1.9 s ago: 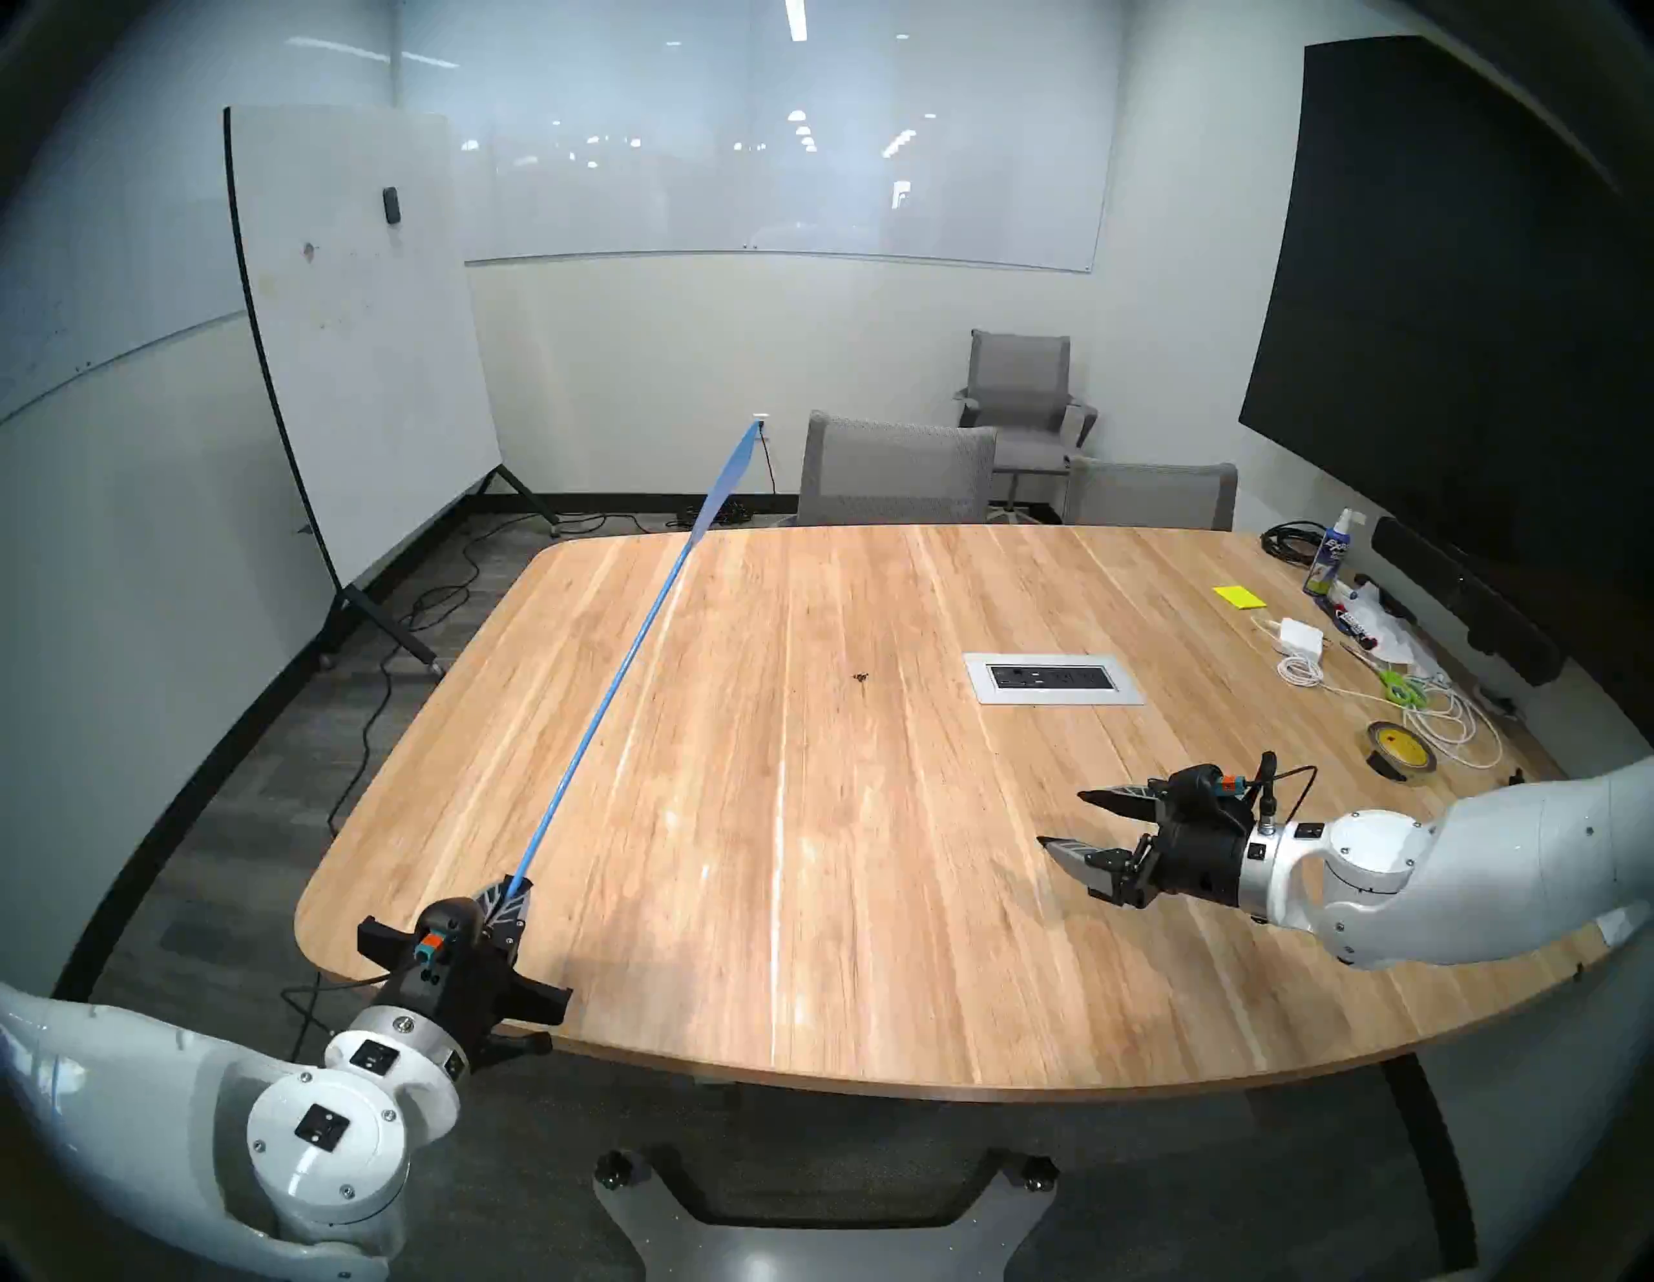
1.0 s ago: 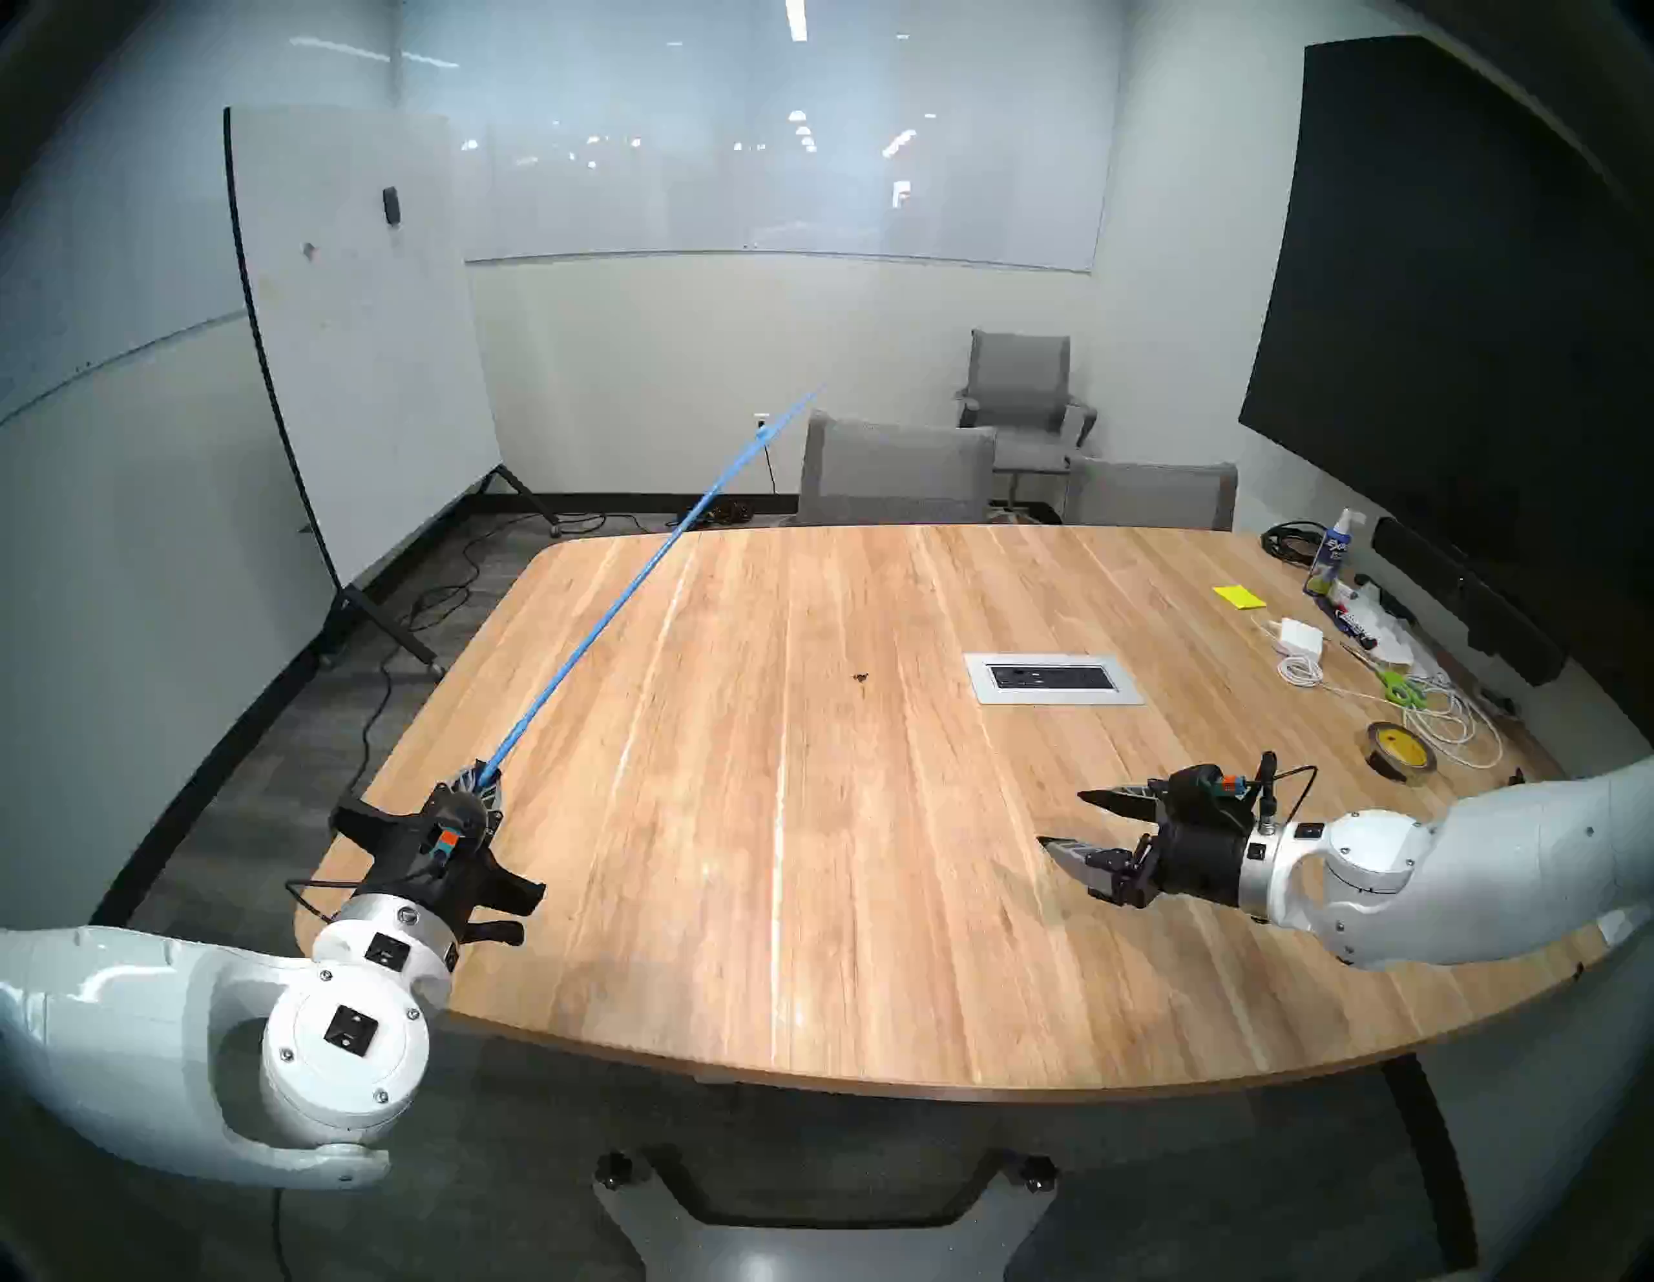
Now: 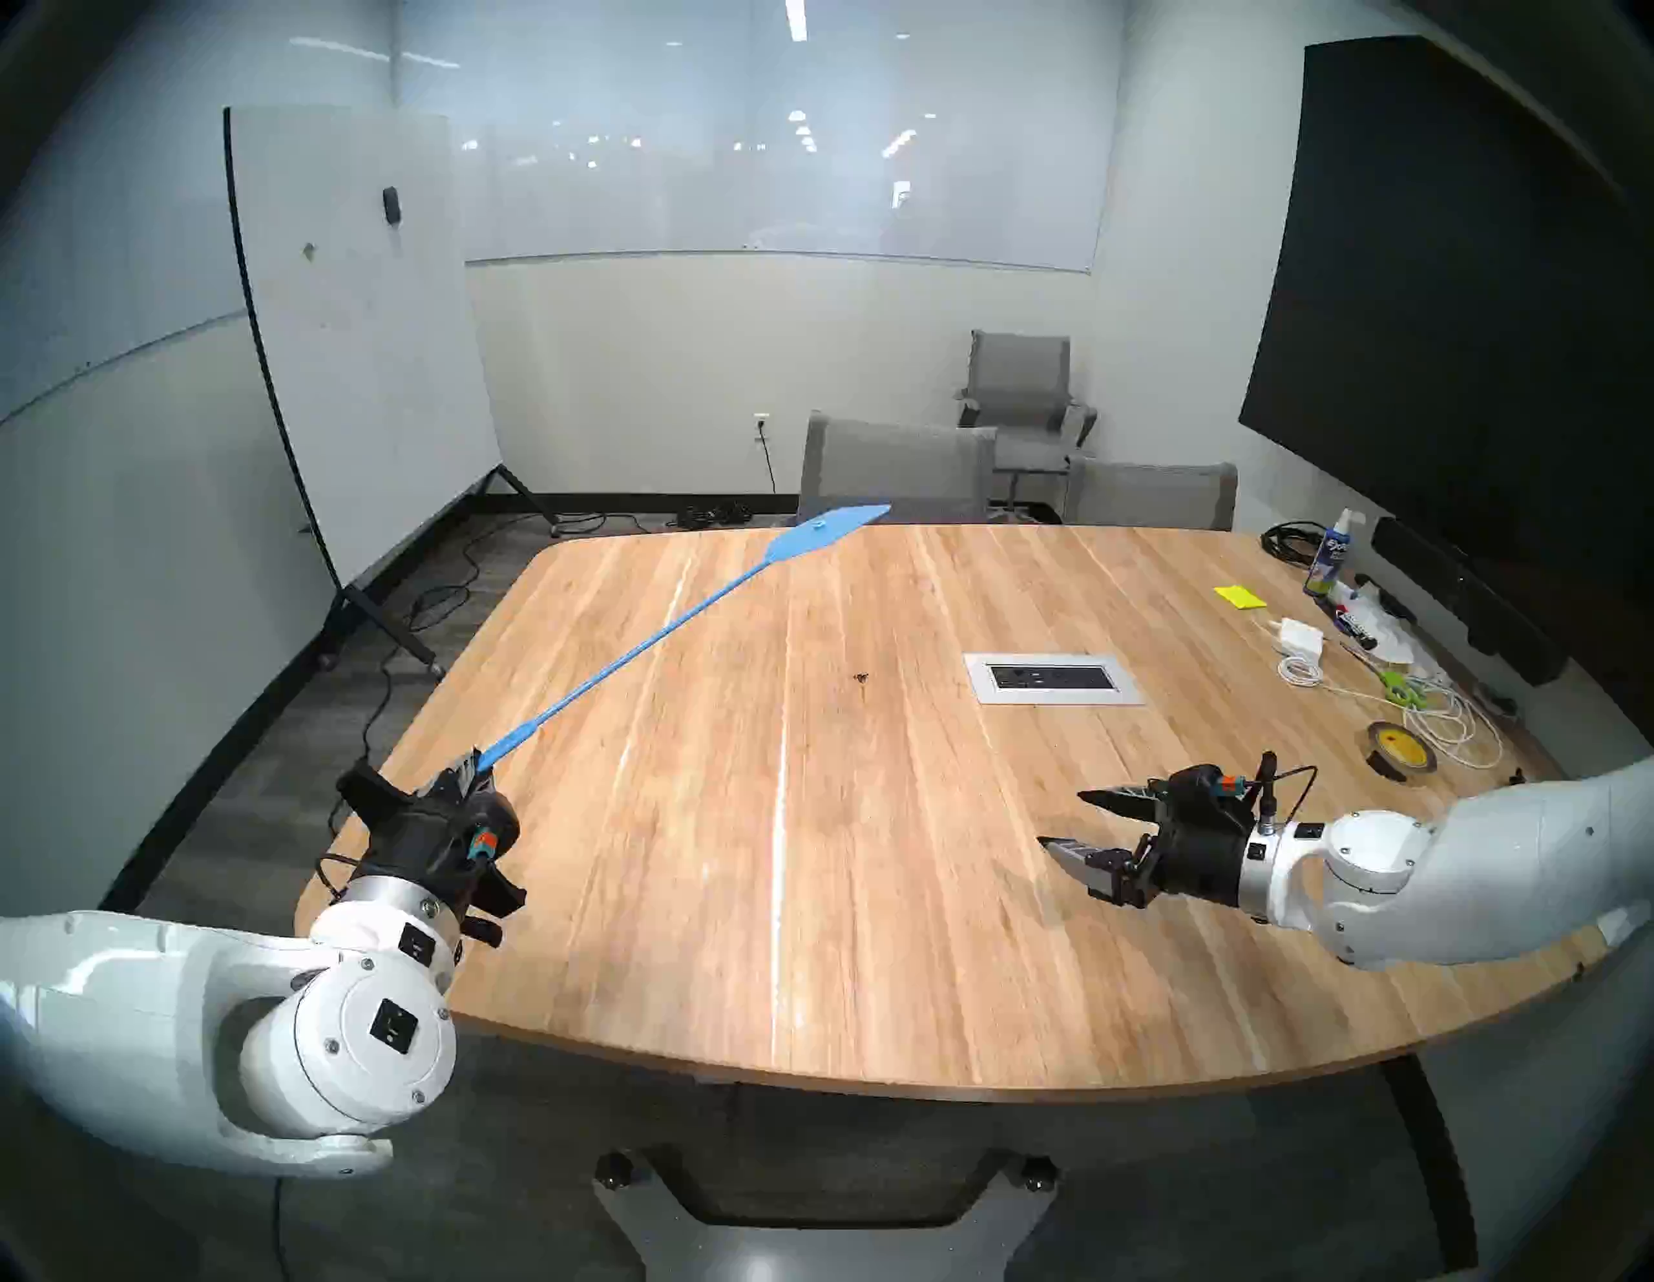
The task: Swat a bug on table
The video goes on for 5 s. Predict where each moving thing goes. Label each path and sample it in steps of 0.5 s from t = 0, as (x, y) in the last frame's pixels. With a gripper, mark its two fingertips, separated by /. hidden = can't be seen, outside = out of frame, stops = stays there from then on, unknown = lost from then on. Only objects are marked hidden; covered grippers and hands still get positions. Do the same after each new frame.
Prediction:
blue fly swatter: (682, 620) (687, 646) (690, 666) (686, 665) (690, 659) (700, 672) (724, 688) (716, 703) (685, 716) (701, 734) (707, 750)
robot's left gripper: (479, 758)/(483, 762) (477, 761)/(481, 766) (481, 757)/(485, 762) (485, 741)/(488, 747) (491, 723)/(495, 728) (503, 724)/(506, 730) (527, 723)/(529, 729) (524, 719)/(525, 725) (497, 714)/(498, 720) (506, 730)/(505, 736) (491, 739)/(491, 745)

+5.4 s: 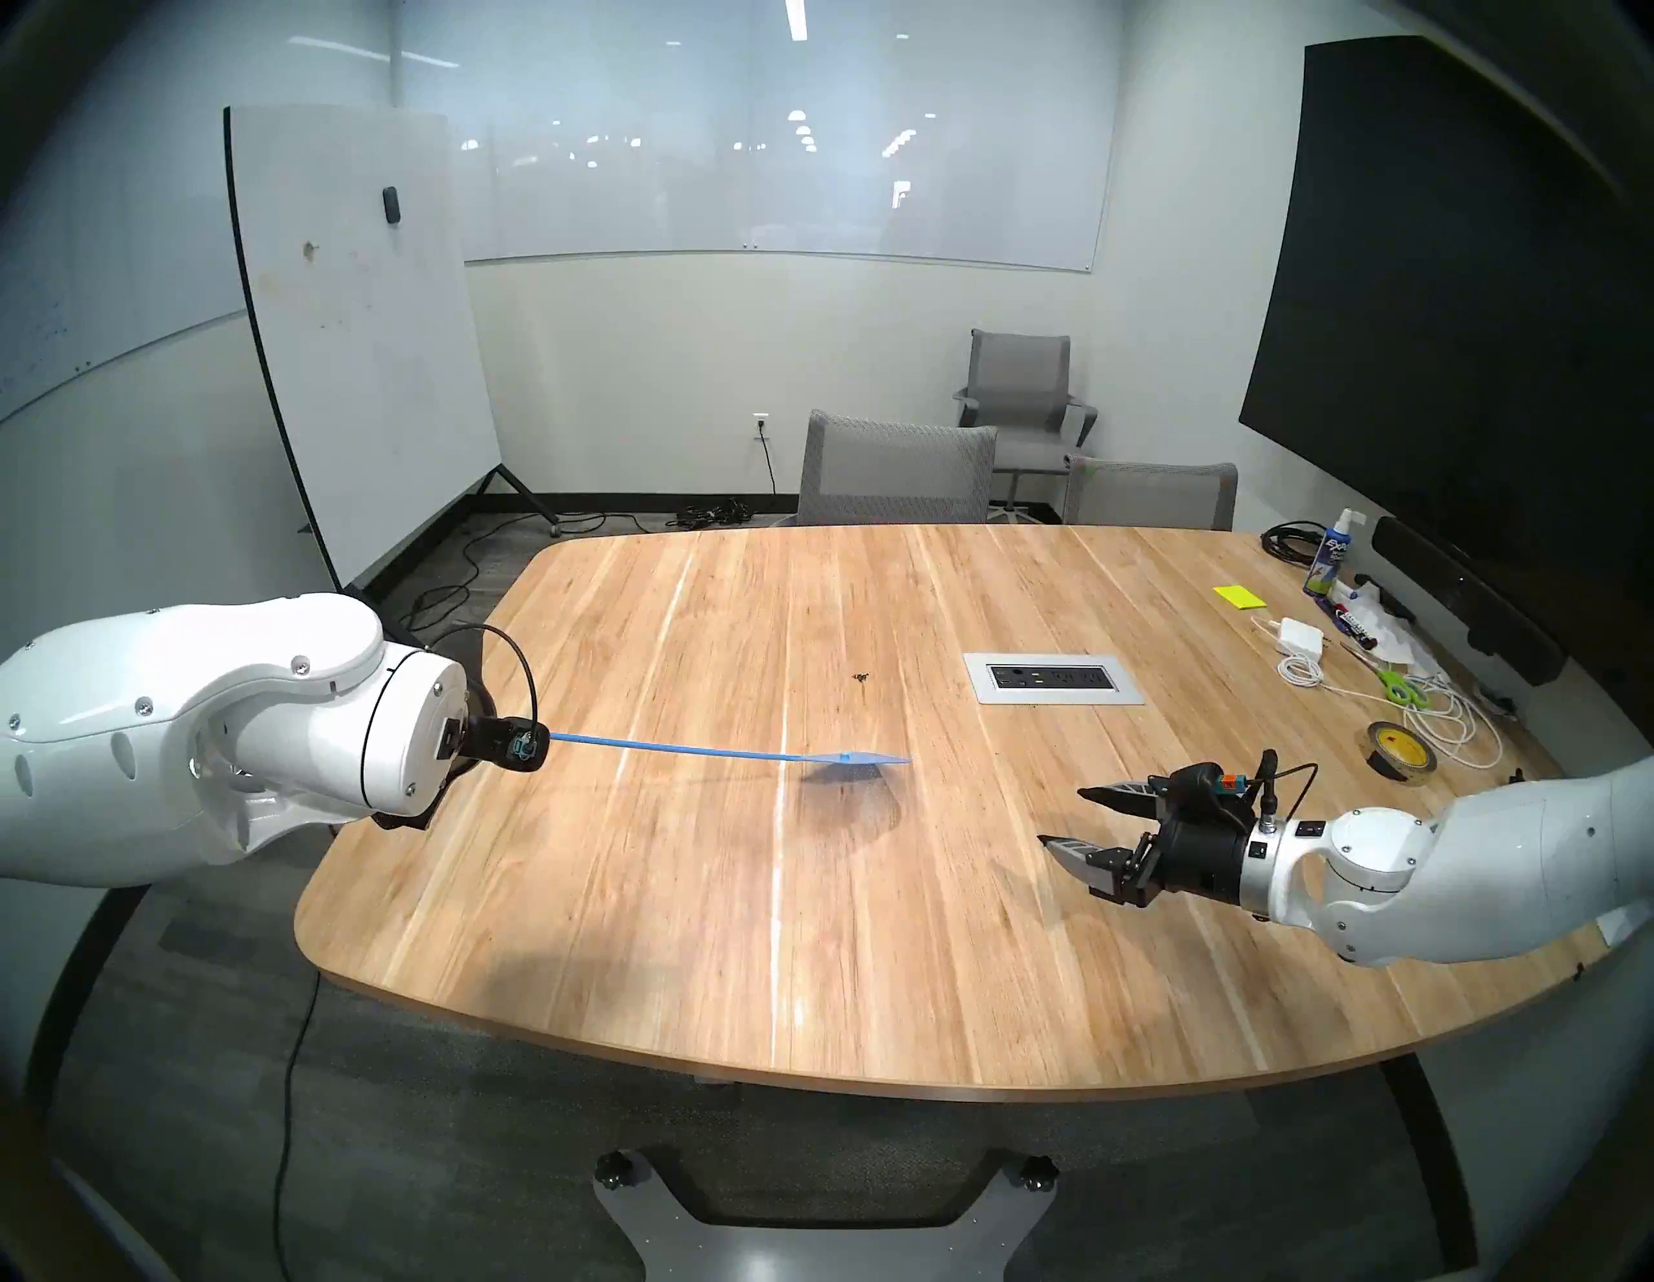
blue fly swatter: (700, 752) (708, 737) (718, 721) (729, 703) (749, 657) (731, 633) (720, 607) (722, 609) (732, 628) (724, 646) (711, 665)
robot's left gripper: (478, 721)/(477, 727) (499, 697)/(498, 702) (509, 675)/(508, 681) (529, 660)/(528, 665) (543, 630)/(544, 636) (535, 626)/(536, 631) (532, 615)/(533, 621) (543, 612)/(545, 617) (583, 632)/(584, 637) (584, 647)/(584, 652) (568, 663)/(568, 668)

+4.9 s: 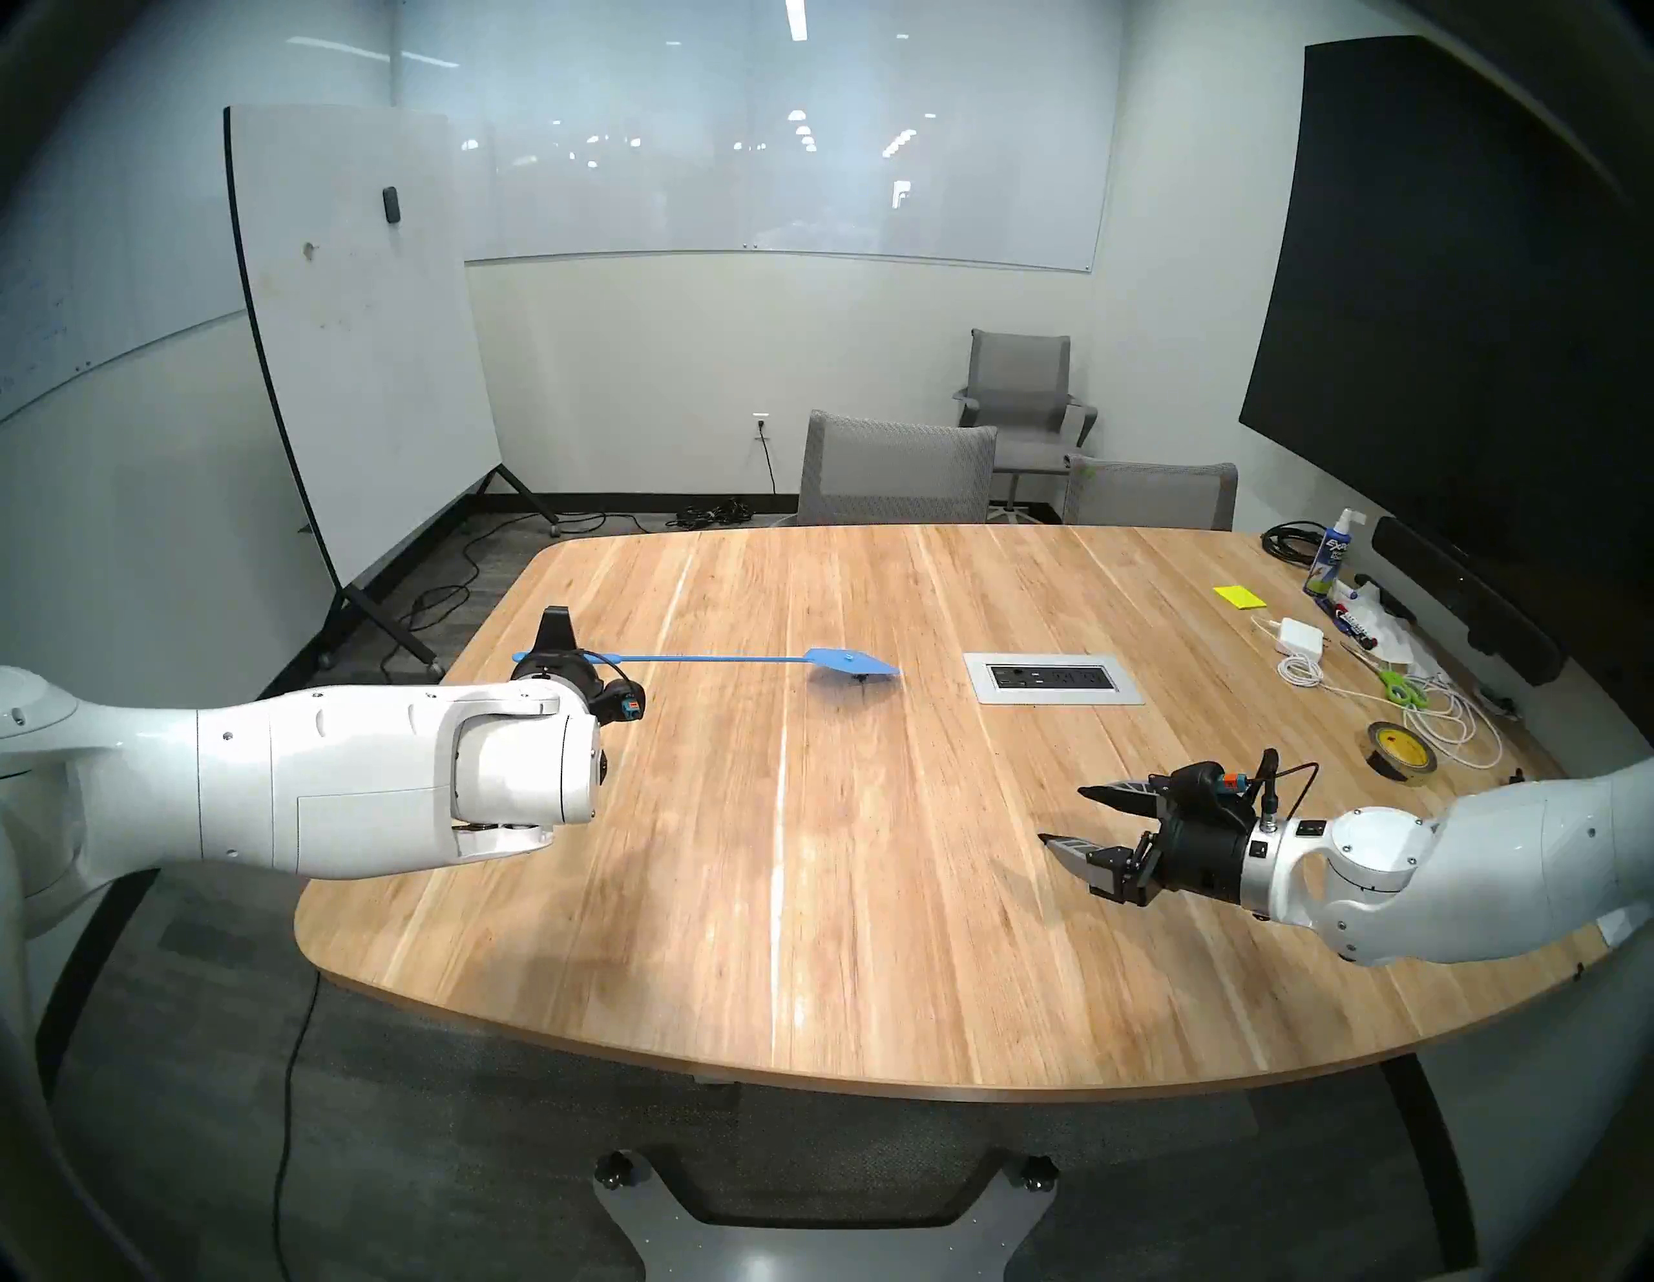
blue fly swatter: (708, 659) (723, 687) (727, 707) (721, 708) (735, 681) (744, 648) (728, 613) (709, 603) (699, 593) stops
robot's left gripper: (570, 655)/(569, 660) (578, 698)/(577, 702) (578, 708)/(576, 712) (557, 705)/(555, 709) (572, 665)/(571, 670) (577, 617)/(577, 622) (546, 598)/(546, 603) (534, 584)/(534, 589) (543, 568)/(543, 572) (548, 562)/(548, 567) (547, 577)/(547, 582)

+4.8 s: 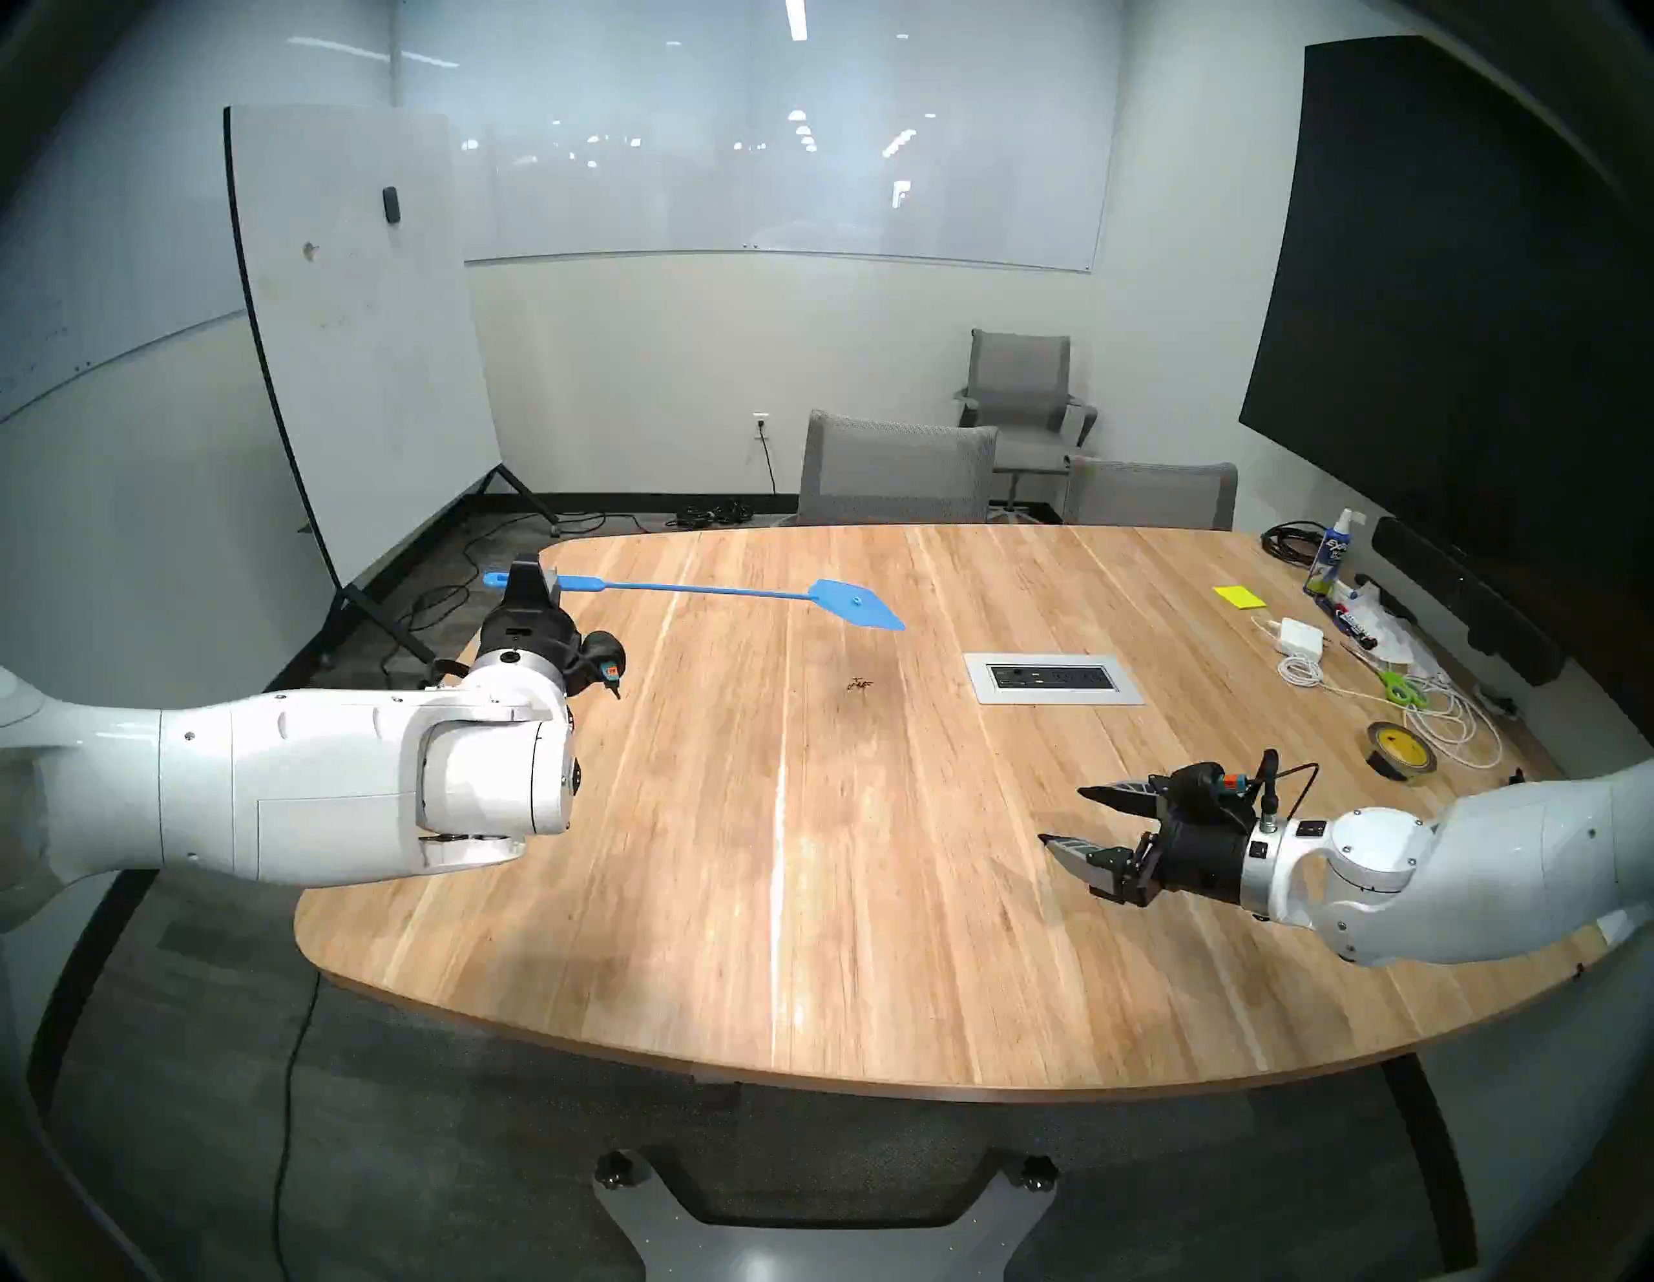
blue fly swatter: (698, 589) (693, 584) (699, 601) (685, 646) (695, 685) (690, 706) (695, 658) (689, 604) (666, 624) (674, 680) (682, 737)
robot's left gripper: (548, 574)/(549, 578) (543, 582)/(543, 586) (551, 601)/(552, 606) (548, 630)/(548, 633) (551, 675)/(550, 678) (543, 695)/(541, 698) (551, 629)/(550, 633) (535, 590)/(536, 594) (514, 621)/(514, 625) (544, 686)/(544, 690) (532, 756)/(530, 760)

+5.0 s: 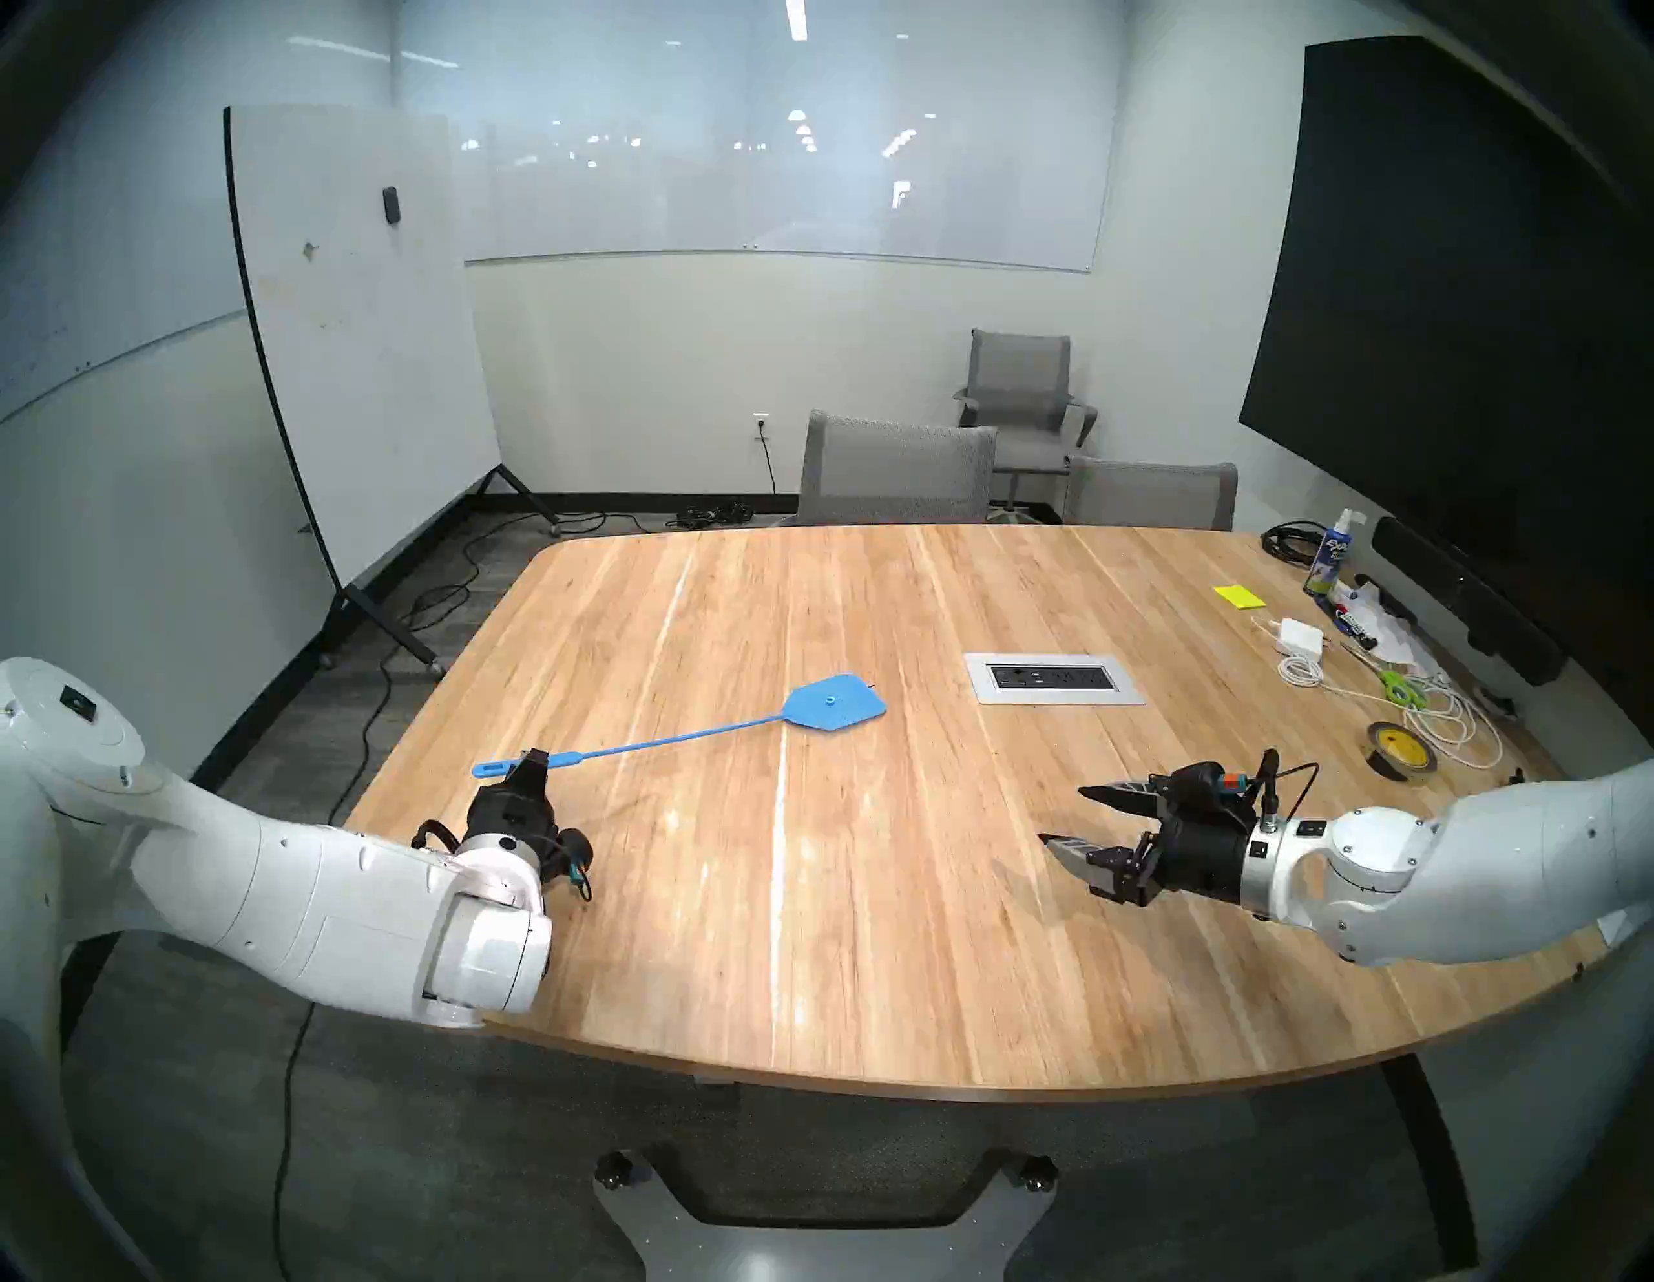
blue fly swatter: (682, 737) (690, 708) (698, 680) (690, 671) (681, 663) (693, 700) (698, 747) (705, 757) (723, 718) (716, 690) (694, 681)
robot's left gripper: (532, 756)/(530, 760) (538, 747)/(537, 750) (552, 665)/(552, 669) (541, 614)/(542, 618) (525, 647)/(525, 651) (549, 692)/(549, 696) (540, 766)/(538, 770) (538, 776)/(536, 780) (570, 696)/(569, 700) (555, 653)/(556, 657) (519, 671)/(521, 676)

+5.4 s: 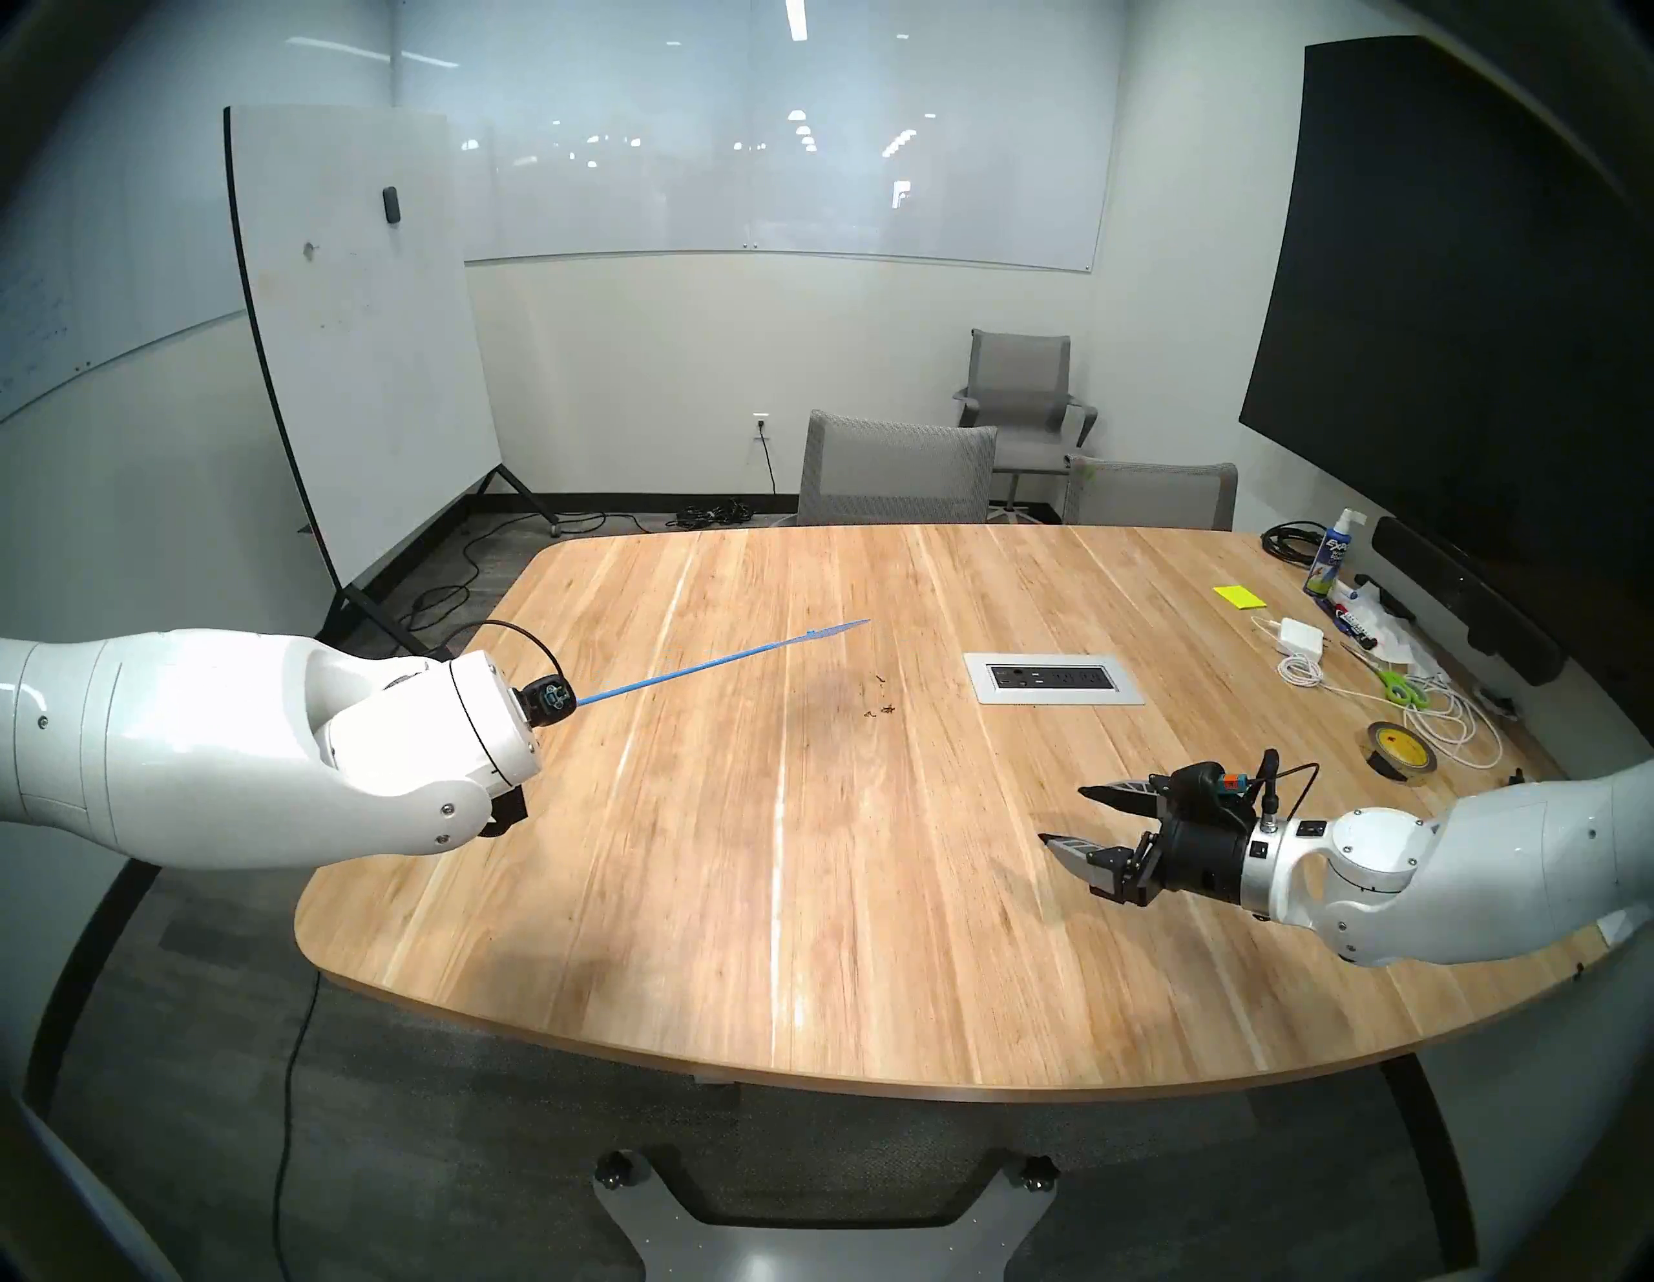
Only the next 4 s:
blue fly swatter: (677, 675) (623, 739) (633, 739) (649, 742) (661, 749) (674, 760) (693, 773) stops
robot's left gripper: (489, 735)/(491, 739) (477, 810)/(480, 814) (496, 814)/(499, 818) (524, 829)/(527, 832) (544, 847)/(547, 850) (548, 858)/(556, 868) (536, 846)/(571, 885) (539, 853)/(583, 897) (528, 837)/(580, 886)

